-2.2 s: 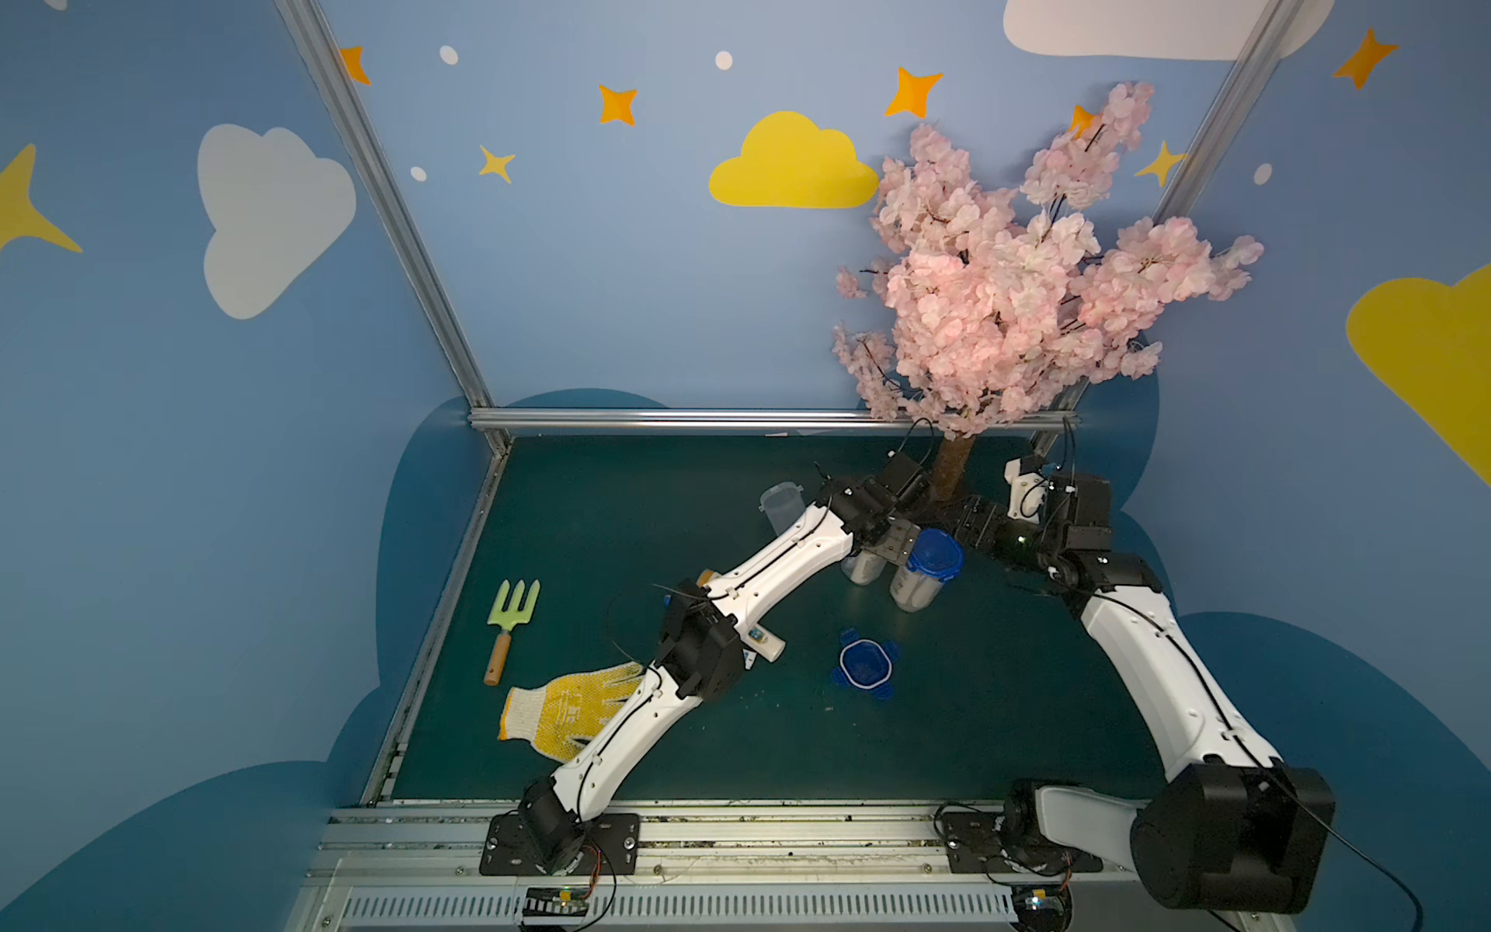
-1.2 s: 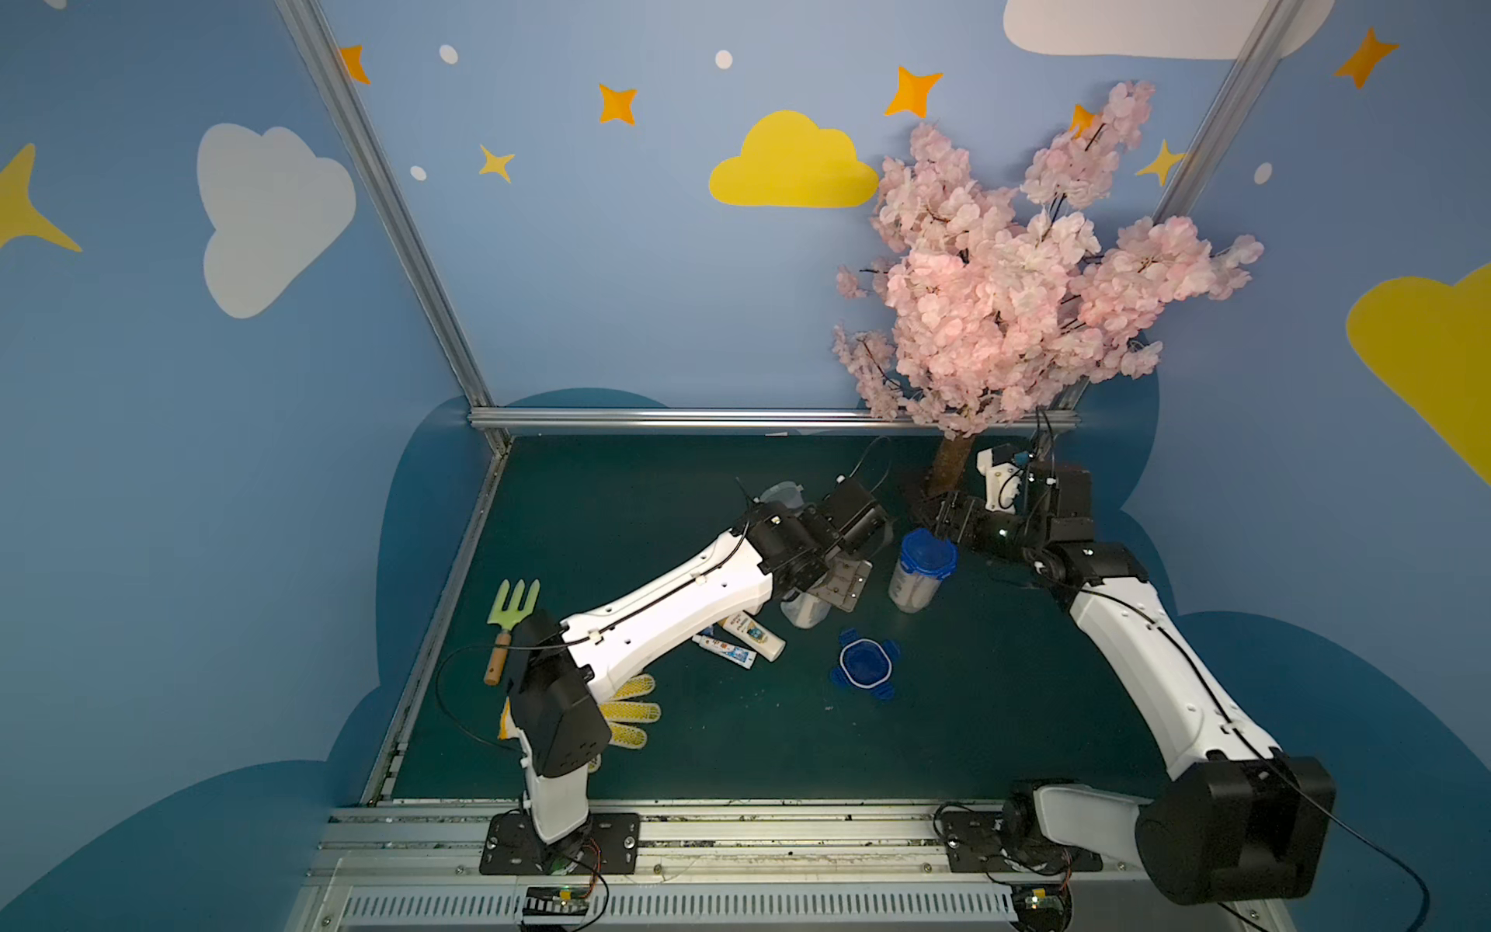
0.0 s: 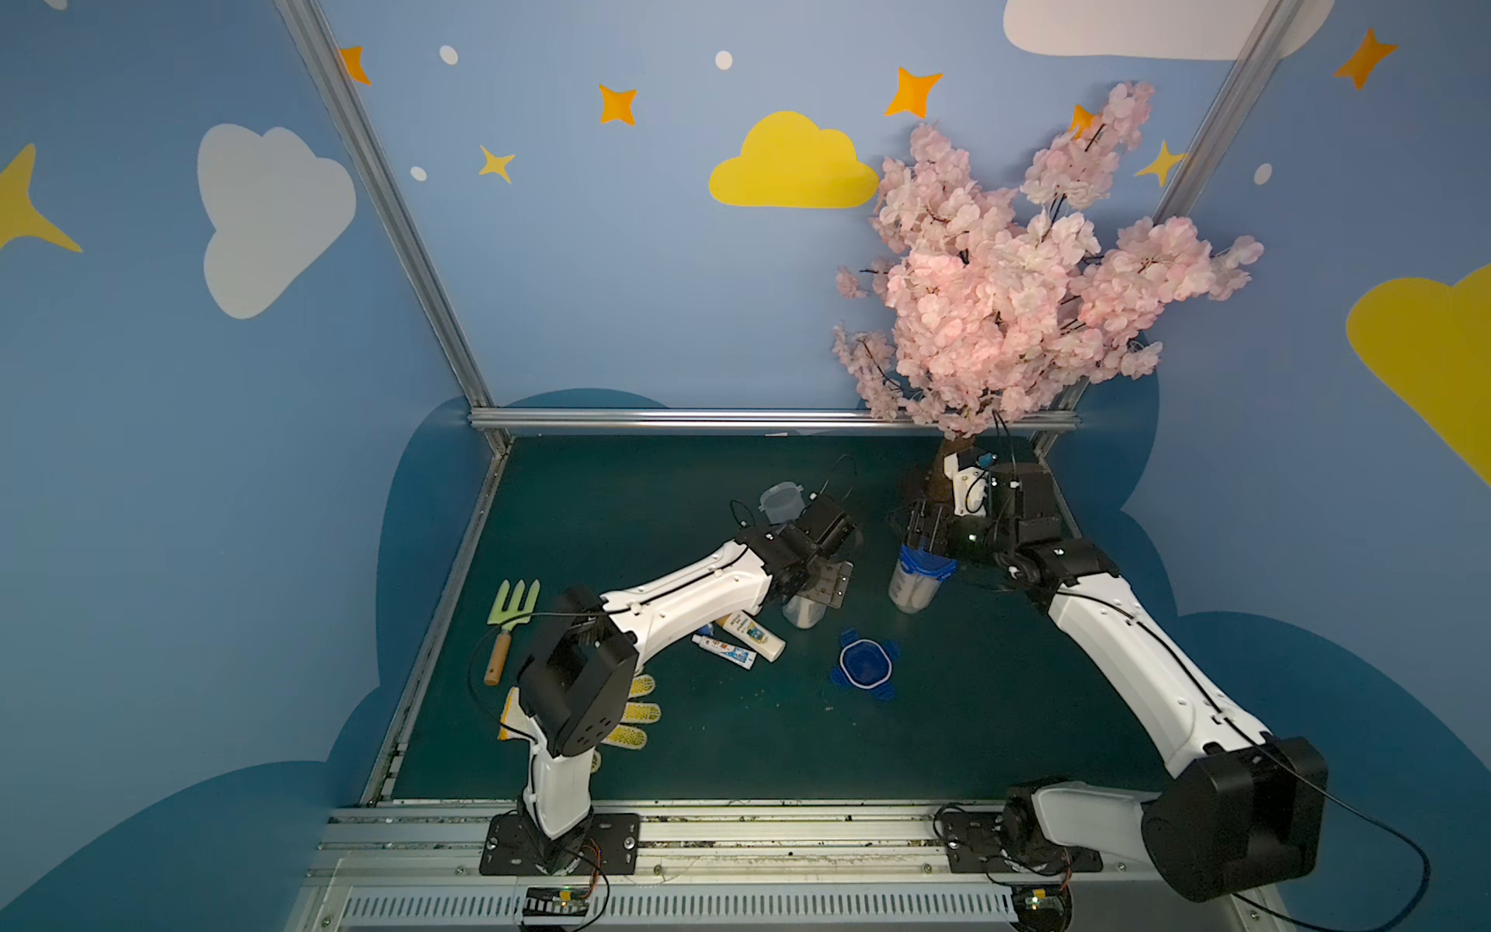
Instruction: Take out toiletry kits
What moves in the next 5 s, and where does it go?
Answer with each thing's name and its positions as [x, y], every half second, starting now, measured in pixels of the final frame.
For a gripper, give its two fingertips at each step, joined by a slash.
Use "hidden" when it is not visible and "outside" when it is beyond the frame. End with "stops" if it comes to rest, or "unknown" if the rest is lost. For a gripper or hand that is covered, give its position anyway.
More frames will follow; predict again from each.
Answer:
right gripper: [906, 548]/[911, 520] [904, 551]/[909, 523] [902, 558]/[907, 532] [875, 578]/[879, 559] [846, 596]/[851, 584] [839, 594]/[841, 582] [832, 598]/[834, 588] stops

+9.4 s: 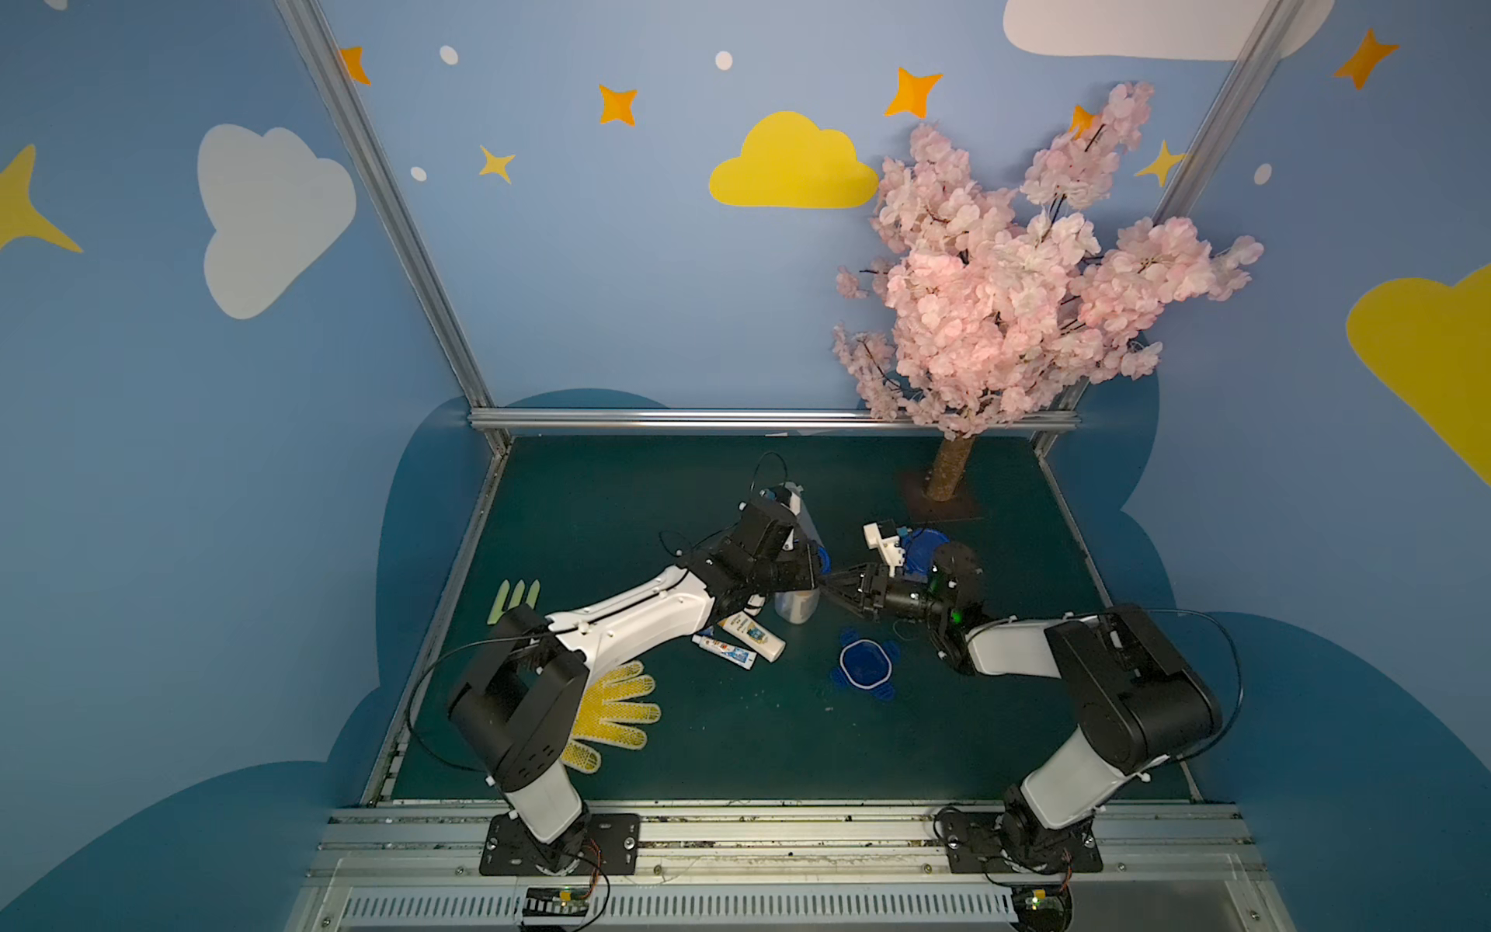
left gripper: [813, 589]/[808, 566] [813, 594]/[811, 569] [818, 596]/[813, 571] [826, 605]/[822, 578] [820, 607]/[818, 579] [806, 608]/[804, 579] [784, 621]/[785, 589] [776, 618]/[779, 588] [759, 609]/[764, 583] [758, 588]/[761, 564] [806, 601]/[808, 571]
right gripper: [818, 587]/[820, 578] [820, 592]/[822, 582] [827, 599]/[829, 587] [835, 578]/[837, 569] [831, 575]/[833, 566] [831, 558]/[833, 549] [828, 537]/[828, 525] [808, 553]/[809, 543] [826, 572]/[828, 560] [839, 586]/[841, 574] [838, 605]/[843, 592]

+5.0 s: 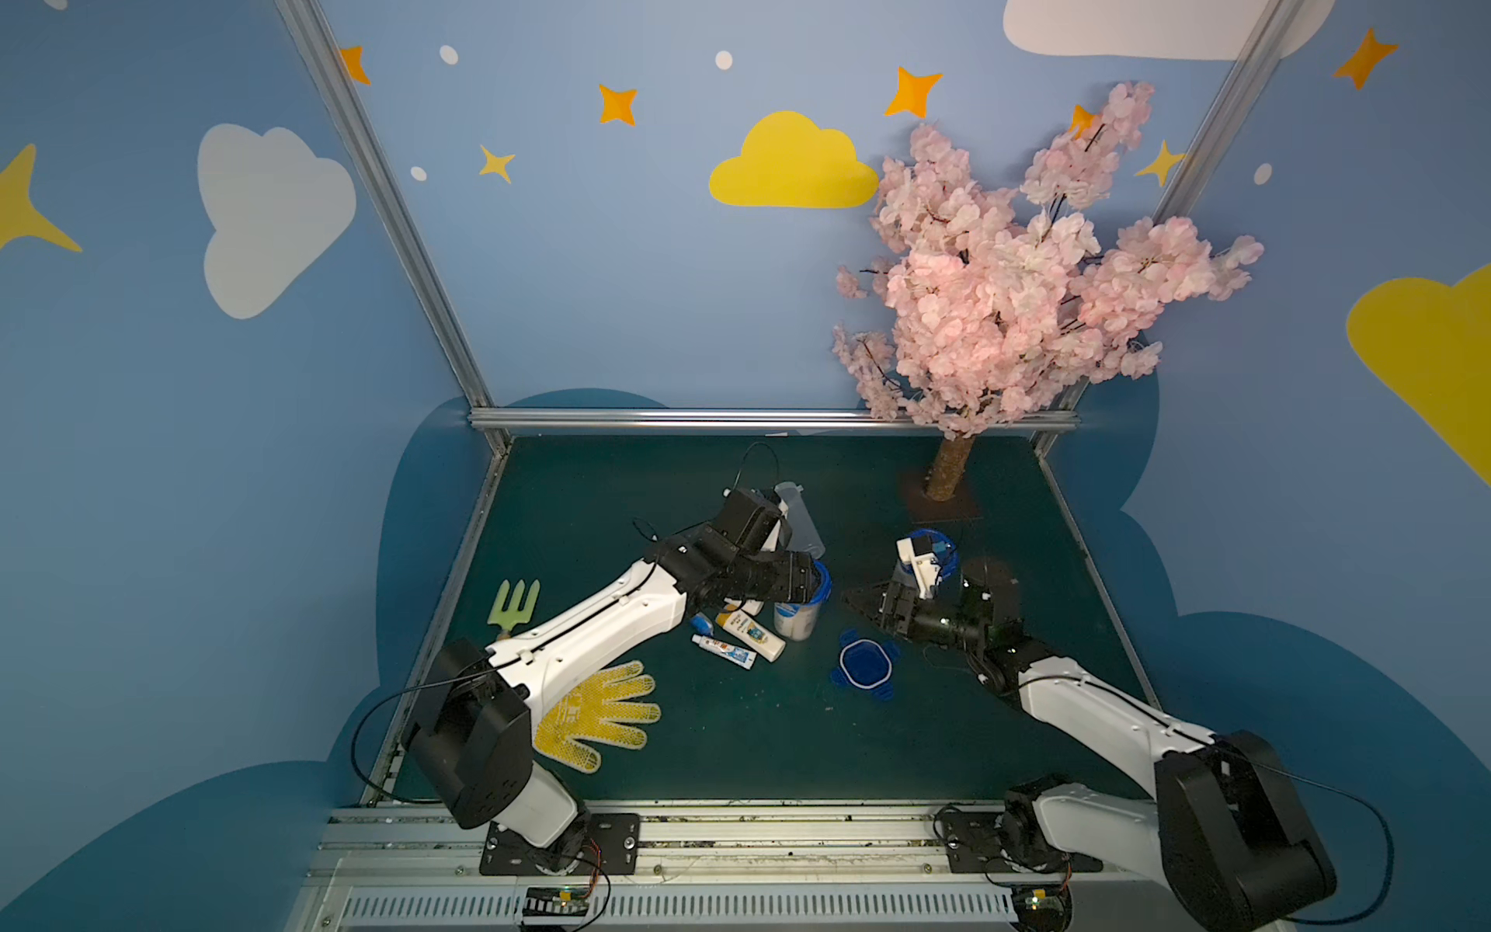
left gripper: [806, 601]/[808, 571] [800, 600]/[803, 570] [794, 599]/[797, 569] [801, 599]/[804, 569] [801, 596]/[804, 566] [798, 596]/[802, 566] [794, 594]/[799, 566] [792, 610]/[799, 580] [771, 620]/[780, 594] [764, 606]/[773, 581] [758, 591]/[765, 568]
right gripper: [839, 606]/[843, 592] [833, 600]/[836, 587] [827, 594]/[829, 582] [818, 589]/[820, 580] [815, 585]/[818, 576] [814, 574]/[817, 563] [806, 559]/[808, 550] [804, 536]/[806, 527] [790, 552]/[790, 543] [798, 567]/[799, 557] [806, 582]/[808, 571]

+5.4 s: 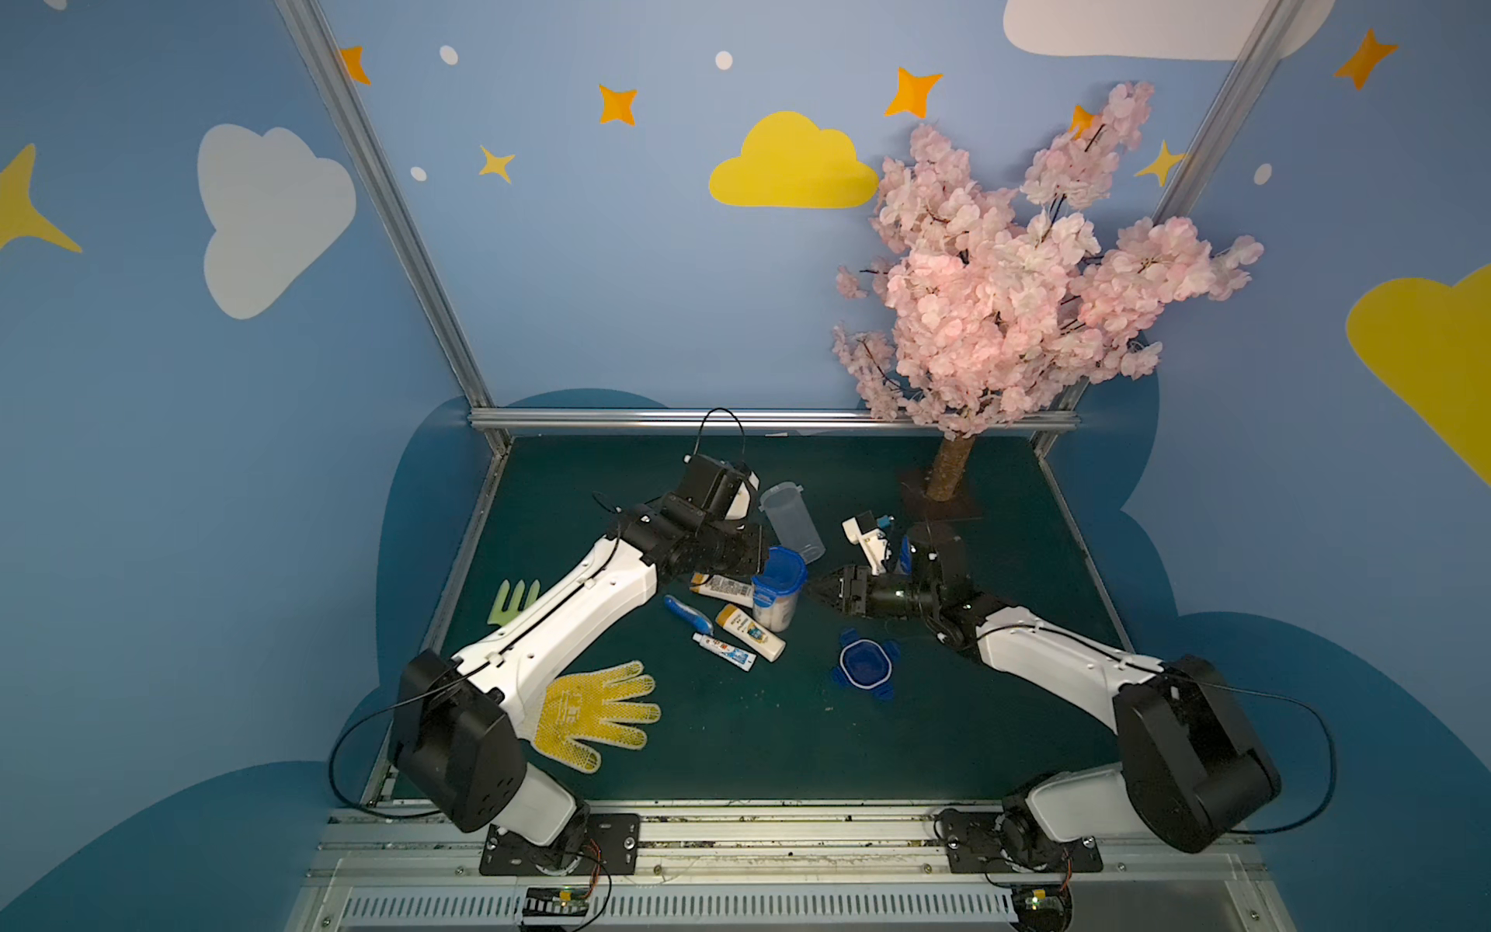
left gripper: [753, 580]/[760, 557] [773, 584]/[781, 558] [778, 585]/[785, 559] [780, 585]/[789, 559] [779, 587]/[786, 561] [778, 585]/[785, 560] [782, 579]/[793, 555] [753, 591]/[764, 568] [738, 596]/[747, 573] [761, 581]/[772, 562] [785, 565]/[799, 550]
right gripper: [813, 594]/[815, 582] [800, 582]/[803, 571] [797, 582]/[800, 572] [797, 581]/[799, 571] [806, 578]/[808, 567] [807, 563]/[809, 553] [810, 541]/[812, 531] [808, 552]/[805, 540] [810, 571]/[803, 556] [820, 588]/[812, 572] [832, 595]/[826, 579]

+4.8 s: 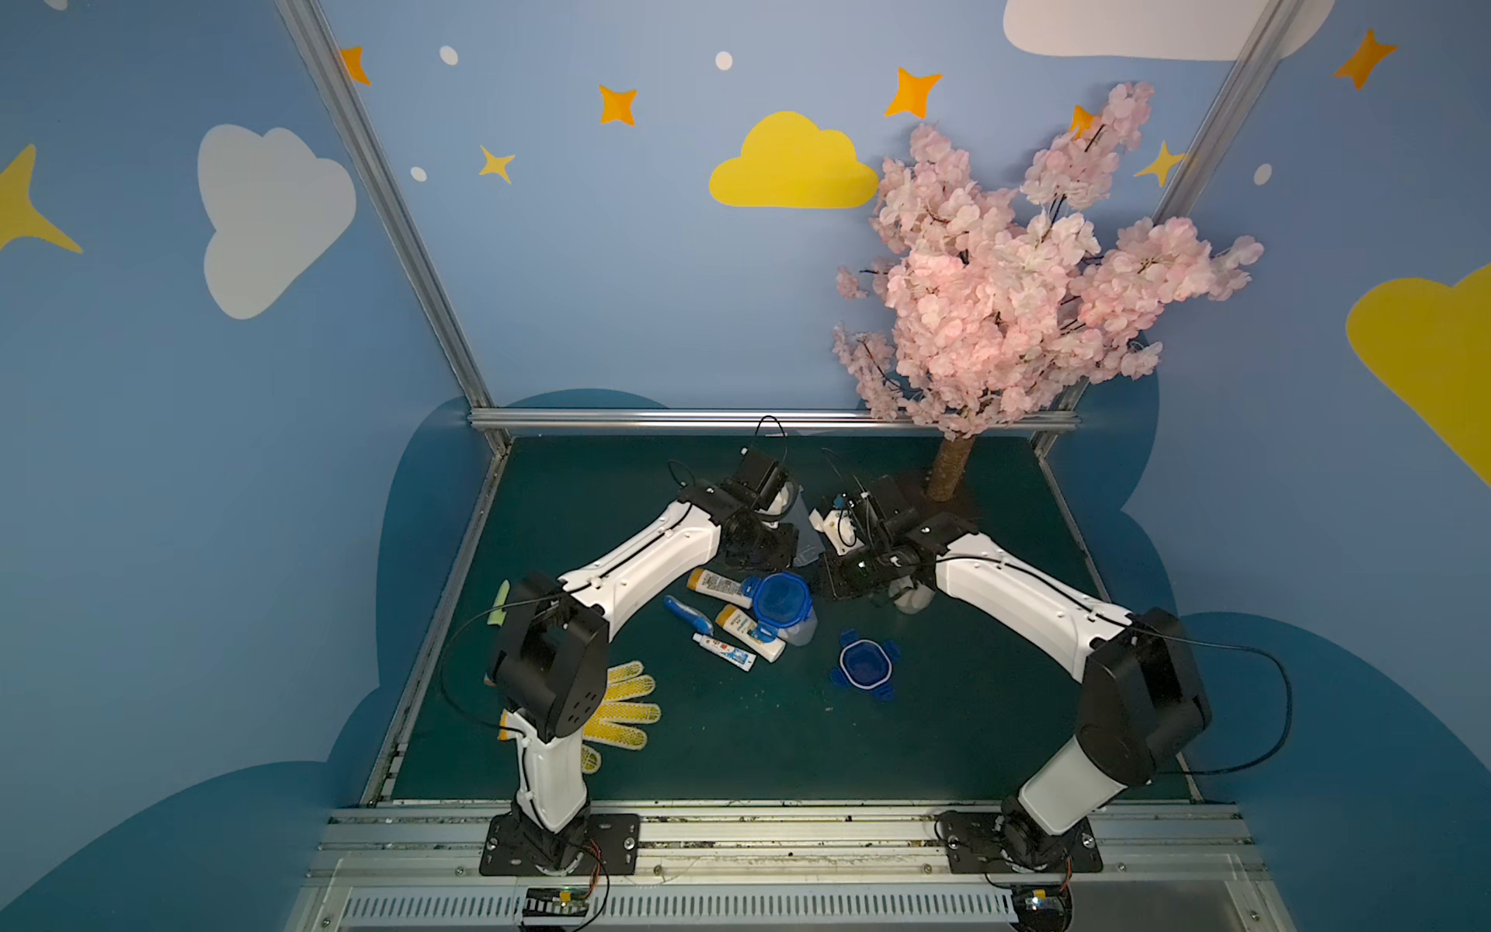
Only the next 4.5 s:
left gripper: [780, 571]/[794, 555] [786, 563]/[800, 548] [776, 569]/[788, 551] [779, 582]/[790, 560] [791, 589]/[803, 566] [794, 590]/[806, 567] [804, 593]/[815, 570] stops
right gripper: [827, 596]/[818, 580] [837, 589]/[833, 575] [831, 575]/[828, 563] [833, 572]/[830, 559] [845, 586]/[841, 571] [834, 582]/[829, 566] [838, 572]/[835, 558] [849, 582]/[850, 569] [835, 588]/[837, 576] [827, 592]/[829, 580]

